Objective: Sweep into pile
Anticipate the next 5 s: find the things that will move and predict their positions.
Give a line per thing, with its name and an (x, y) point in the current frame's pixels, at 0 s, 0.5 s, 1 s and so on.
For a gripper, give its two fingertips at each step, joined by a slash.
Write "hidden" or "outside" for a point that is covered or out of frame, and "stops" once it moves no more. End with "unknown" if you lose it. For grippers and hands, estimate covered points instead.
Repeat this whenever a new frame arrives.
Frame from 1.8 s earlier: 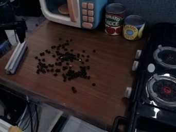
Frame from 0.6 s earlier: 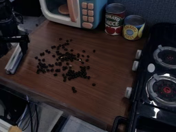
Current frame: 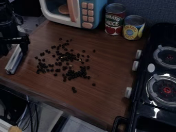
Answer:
silver aluminum bar: (16, 58) (16, 58) (16, 58) (18, 58) (26, 59) (34, 61) (41, 64) (51, 61) (59, 59) (67, 56) (56, 42)
dark coffee beans: (65, 63) (65, 63) (65, 63) (65, 63) (65, 63) (65, 63) (67, 63) (70, 63) (73, 63) (76, 62) (77, 62)
black robot gripper: (5, 56)/(25, 55) (9, 58)/(24, 59) (10, 58)/(23, 58) (13, 58)/(24, 57) (21, 59)/(31, 58) (29, 60)/(40, 60) (36, 64)/(47, 64) (46, 62)/(57, 60) (54, 60)/(65, 58) (62, 59)/(72, 56) (51, 44)/(62, 42)

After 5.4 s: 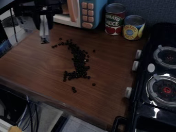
silver aluminum bar: (44, 27) (43, 35) (43, 21) (44, 20) (47, 27) (50, 33) (54, 38) (57, 41) (58, 36) (60, 34) (58, 39)
black robot gripper: (39, 30)/(50, 29) (42, 32)/(49, 37) (46, 20)/(49, 26) (48, 19)/(49, 25) (51, 27)/(52, 32) (54, 33)/(55, 39) (57, 38)/(58, 43) (59, 41)/(61, 46) (61, 35)/(62, 41) (62, 33)/(64, 38) (61, 38)/(63, 44)

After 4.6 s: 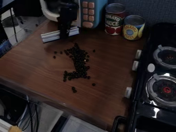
silver aluminum bar: (60, 35) (59, 40) (62, 44) (64, 48) (67, 53) (72, 59) (75, 64) (76, 51) (85, 43) (93, 40) (92, 41)
dark coffee beans: (77, 63) (77, 63) (78, 64) (78, 65) (79, 66) (81, 70) (82, 73) stops
black robot gripper: (63, 33)/(64, 39) (62, 39)/(63, 45) (64, 44)/(66, 49) (67, 48)/(69, 54) (70, 53)/(71, 58) (74, 60)/(76, 65) (77, 64)/(79, 70) (78, 51)/(80, 57) (87, 43)/(89, 49) (95, 40)/(97, 46) (95, 41)/(95, 47)

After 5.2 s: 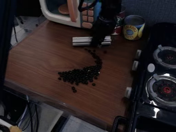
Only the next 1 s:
silver aluminum bar: (92, 41) (87, 51) (84, 60)
black robot gripper: (95, 41)/(95, 47) (90, 52)/(90, 58) (88, 60)/(87, 66)

